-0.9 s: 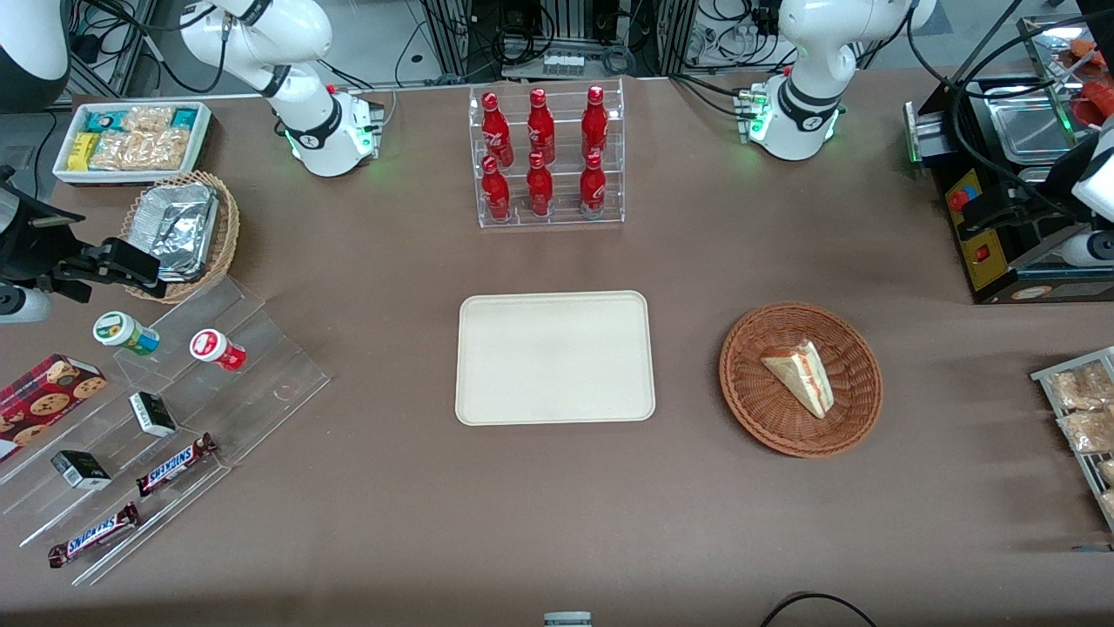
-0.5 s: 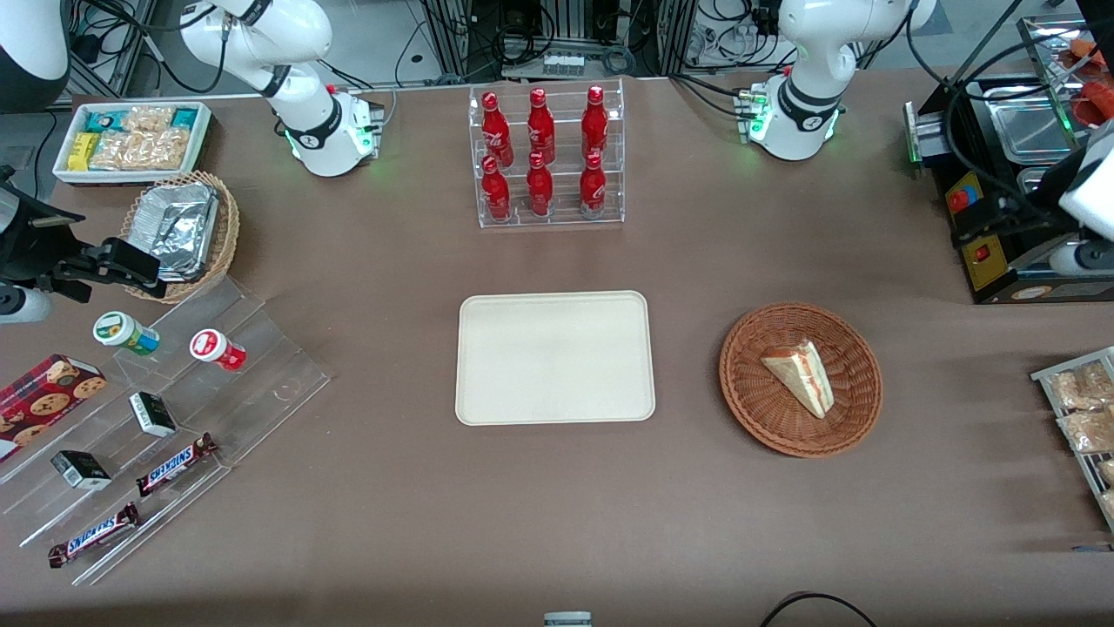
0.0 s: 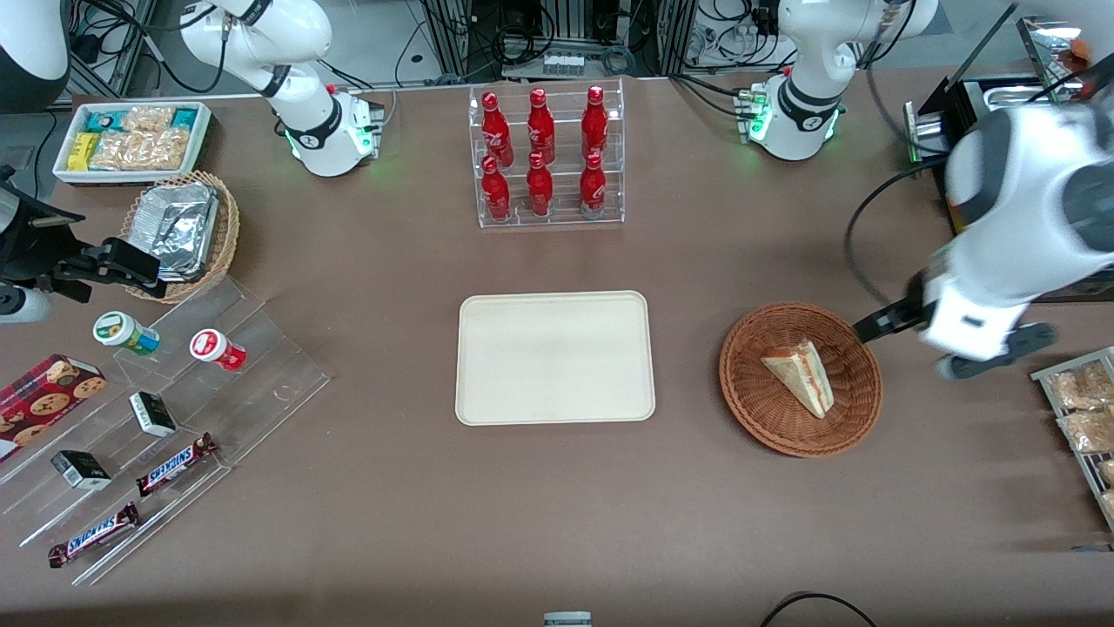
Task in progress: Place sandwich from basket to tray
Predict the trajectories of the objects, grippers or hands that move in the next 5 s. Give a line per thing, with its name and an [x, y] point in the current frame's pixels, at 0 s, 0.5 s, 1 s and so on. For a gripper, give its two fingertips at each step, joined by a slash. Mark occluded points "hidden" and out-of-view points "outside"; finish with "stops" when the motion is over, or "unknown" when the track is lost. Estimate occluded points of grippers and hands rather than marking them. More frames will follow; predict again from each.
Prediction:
triangular sandwich: [801, 376] [801, 376] [801, 376] [801, 376] [769, 360] [737, 345] [659, 338] [576, 345] [555, 350] stops
gripper: [863, 336]/[918, 313] [821, 369]/[856, 335] [794, 374]/[824, 341] [783, 376]/[811, 345] [793, 369]/[805, 357] [783, 325]/[791, 320] [637, 291]/[645, 289] [560, 314]/[568, 313] [550, 328]/[557, 327] [535, 334]/[567, 330] [614, 309]/[670, 292]

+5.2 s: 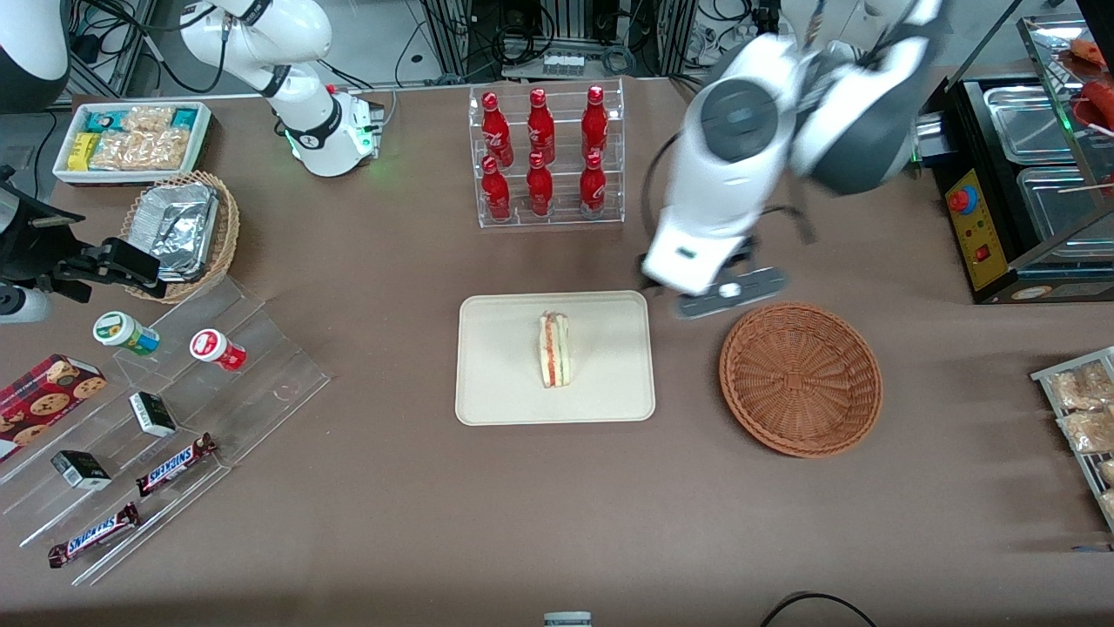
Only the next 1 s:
gripper: [667, 288]/[728, 271] [840, 263]/[910, 255] [939, 248]/[1011, 246]

